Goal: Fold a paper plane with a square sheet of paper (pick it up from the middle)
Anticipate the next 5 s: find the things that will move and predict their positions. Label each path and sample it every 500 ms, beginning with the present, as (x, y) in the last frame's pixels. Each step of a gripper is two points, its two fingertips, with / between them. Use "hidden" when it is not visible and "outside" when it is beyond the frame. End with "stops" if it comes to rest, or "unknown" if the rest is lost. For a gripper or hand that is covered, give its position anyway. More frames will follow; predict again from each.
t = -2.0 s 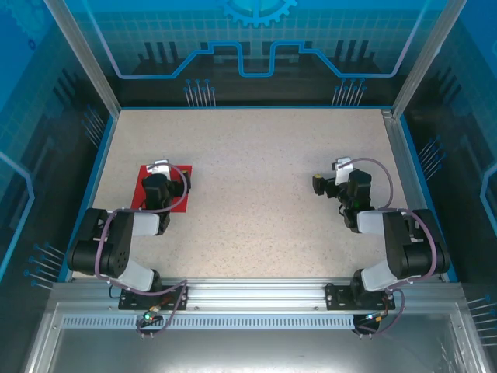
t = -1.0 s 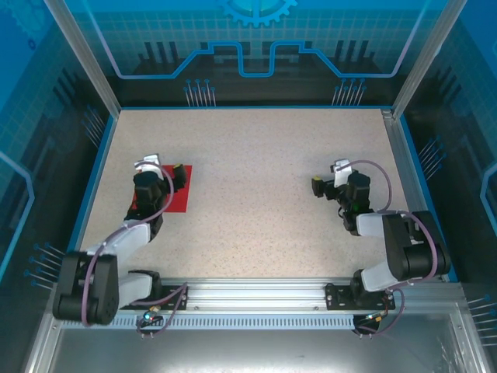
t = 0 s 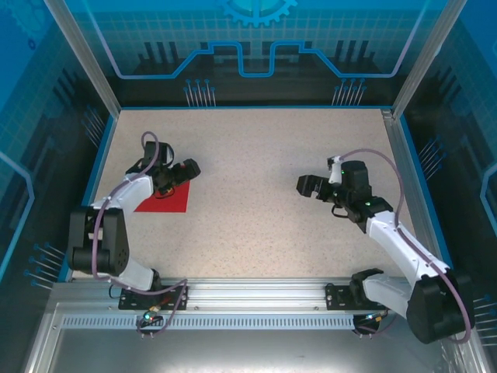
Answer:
red square paper sheet: (162, 188) (168, 187) (201, 186) (221, 189) (221, 189) (221, 189) (228, 191) (246, 198) (256, 201) stops
robot's left gripper: (173, 184)/(195, 172) (179, 198)/(197, 182) (226, 197)/(245, 183) (205, 180)/(223, 165) (181, 195)/(200, 180) (173, 196)/(194, 182) (171, 196)/(193, 183) (177, 197)/(198, 186) (183, 197)/(203, 185) (189, 199)/(208, 188) (190, 199)/(209, 187)
robot's right gripper: (300, 181)/(322, 185) (295, 183)/(317, 188) (299, 186)/(321, 194) (286, 190)/(304, 197) (227, 190)/(242, 192) (219, 196)/(234, 198) (227, 202)/(242, 202) (260, 213)/(276, 210) (247, 203)/(264, 201) (248, 206)/(267, 203) (247, 196)/(273, 192)

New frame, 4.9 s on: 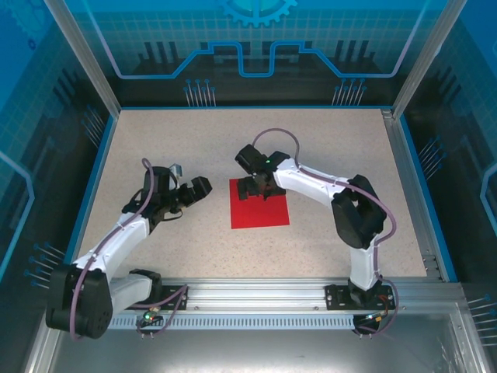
red square paper sheet: (259, 202) (259, 202) (259, 202) (259, 202) (259, 202) (259, 202) (259, 202) (259, 202) (259, 202) (259, 202) (252, 194)
robot's left gripper: (190, 198)/(209, 186) (198, 201)/(216, 190) (203, 200)/(220, 189) stops
robot's right gripper: (247, 195)/(273, 191) (248, 205)/(273, 200) (248, 207)/(274, 204) (246, 202)/(272, 199) (246, 204)/(272, 202) (248, 204)/(271, 202) (248, 203)/(271, 201) (246, 202)/(270, 198) (246, 202)/(269, 200) (249, 202)/(265, 199) (250, 191)/(257, 192)

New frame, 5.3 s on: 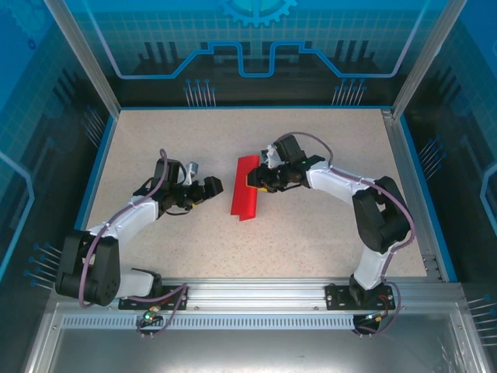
red square paper sheet: (246, 187) (254, 200) (261, 202) stops
robot's left gripper: (205, 199)/(222, 189) (222, 202)/(238, 193) (238, 204)/(252, 197) (250, 205)/(256, 201) (255, 203)/(256, 203) (255, 201)/(255, 201) (251, 201)/(256, 198) (253, 201)/(261, 195) (258, 206)/(263, 202) (260, 204)/(260, 204) (255, 202)/(255, 202)
robot's right gripper: (247, 184)/(253, 187) (255, 197)/(266, 202) (264, 196)/(278, 202) (264, 196)/(278, 202) (265, 198)/(278, 205) (267, 199)/(282, 206) (268, 201)/(281, 208) (267, 200)/(281, 207) (267, 199)/(280, 206) (268, 196)/(282, 204) (274, 201)/(286, 207)

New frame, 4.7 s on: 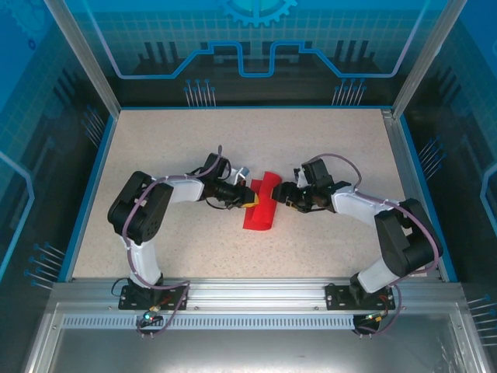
robot's left gripper: (257, 203)/(258, 203) (254, 204)/(254, 204) (250, 208)/(250, 208) (245, 208)/(251, 206) (232, 200)/(241, 197) stops
robot's right gripper: (273, 197)/(287, 203) (273, 200)/(285, 206) (271, 201)/(282, 206) (269, 203)/(280, 208) stops

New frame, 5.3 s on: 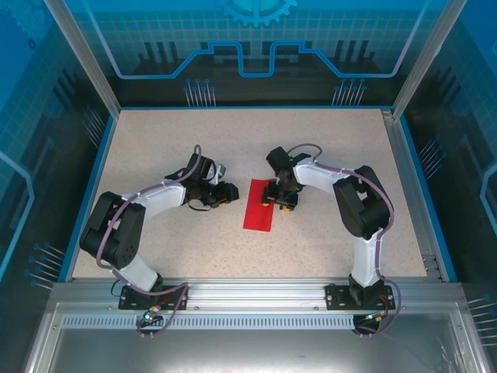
robot's left gripper: (230, 201)/(238, 198) (245, 204)/(245, 204) (252, 204)/(252, 204) stops
robot's right gripper: (267, 205)/(282, 209) (267, 205)/(282, 209) (267, 205)/(282, 209) (267, 205)/(282, 209) (272, 197)/(283, 200) (264, 197)/(264, 197) (271, 206)/(271, 206) (272, 206)/(272, 206) (271, 210)/(271, 210) (267, 211)/(267, 211) (270, 216)/(270, 216)

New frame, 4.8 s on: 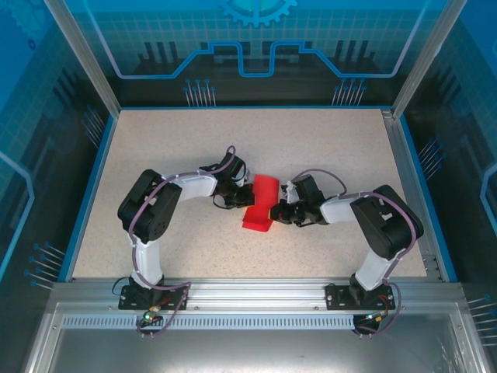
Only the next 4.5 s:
robot's right gripper: (270, 217)/(270, 217) (270, 214)/(270, 214) (268, 221)/(268, 221) (266, 223)/(266, 223) (266, 226)/(266, 226) (266, 229)/(266, 229) (266, 230)/(266, 230) (275, 210)/(275, 210) (272, 201)/(272, 201) (276, 205)/(276, 205)

